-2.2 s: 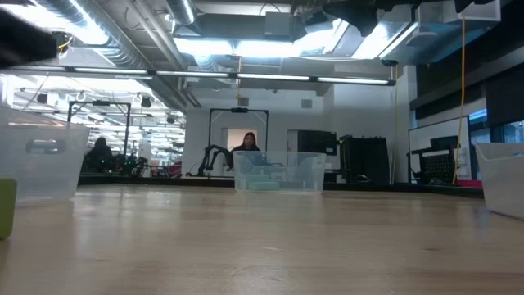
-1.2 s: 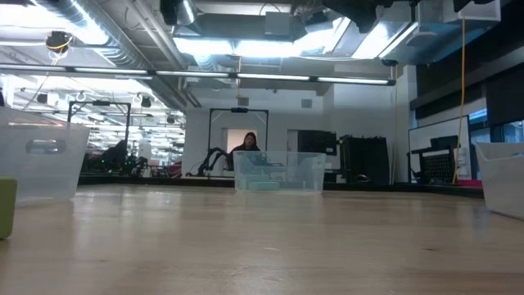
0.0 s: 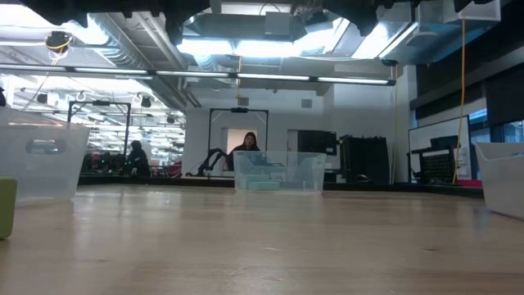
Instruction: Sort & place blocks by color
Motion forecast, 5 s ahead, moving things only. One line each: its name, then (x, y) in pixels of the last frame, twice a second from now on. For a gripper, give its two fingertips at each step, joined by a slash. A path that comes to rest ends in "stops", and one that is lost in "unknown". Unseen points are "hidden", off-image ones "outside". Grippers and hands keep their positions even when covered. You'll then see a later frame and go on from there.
teal block: hidden hidden (248, 85) (270, 140) (286, 175) (294, 181) (303, 187) stops
robot's left gripper: outside outside (256, 79)/(258, 73) (275, 158)/(279, 157) (277, 164)/(281, 163) (273, 168)/(279, 168) (276, 140)/(283, 138) (261, 28)/(265, 12) outside outside outside

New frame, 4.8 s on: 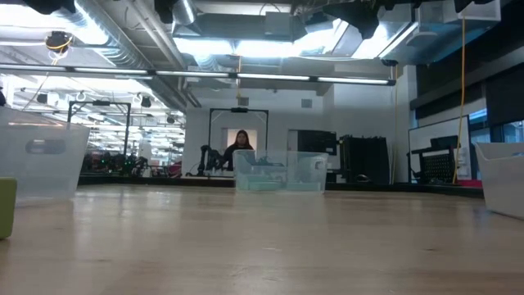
robot's left gripper: outside outside (205, 6)/outside (184, 16)/outside (171, 11)/outside (166, 9)/outside (167, 3)/outside outside outside outside outside
robot's right gripper: outside/(324, 11) outside/(324, 11) outside/(324, 11) outside/(325, 20) outside/(326, 27) outside/(326, 27) outside/(326, 28) outside/(326, 28) outside/(326, 28) outside/(326, 29) (332, 5)/(329, 36)

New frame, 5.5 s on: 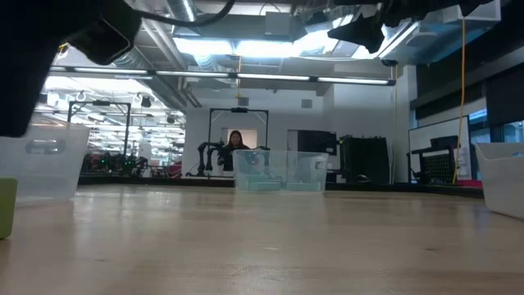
green block: (7, 208) (7, 208) (7, 208) (7, 208) (6, 206) (5, 202) (159, 16) hidden hidden hidden hidden
robot's left gripper: outside/(10, 135) (28, 154)/outside (31, 178)/outside (10, 206)/outside outside outside (165, 32)/(164, 30) outside outside outside outside
robot's right gripper: (332, 5)/(329, 36) (332, 5)/(329, 36) (332, 5)/(329, 37) (331, 8)/(329, 38) (331, 8)/(329, 38) (331, 8)/(329, 38) (331, 6)/(329, 37) outside/(329, 26) outside/(327, 19) stops

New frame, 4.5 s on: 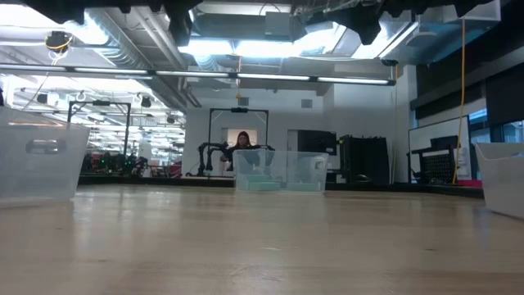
green block: hidden hidden hidden hidden hidden hidden hidden hidden (43, 56) (22, 134) (12, 173)
robot's left gripper: outside outside outside outside outside outside outside outside (52, 65)/(49, 63) (16, 142)/(12, 141) (17, 168)/(12, 168)

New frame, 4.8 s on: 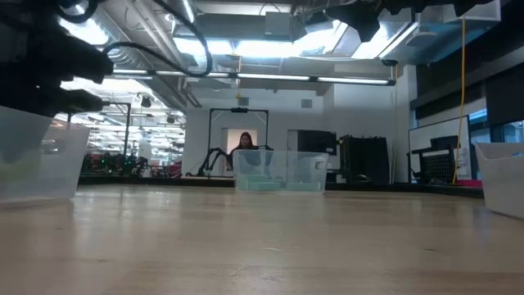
green block: (13, 167) (11, 181) stops
robot's left gripper: (20, 160)/(15, 159) (21, 171)/(7, 171) (29, 157)/outside (93, 23)/outside outside outside outside outside outside (138, 3)/(138, 3) (124, 27)/(124, 27)

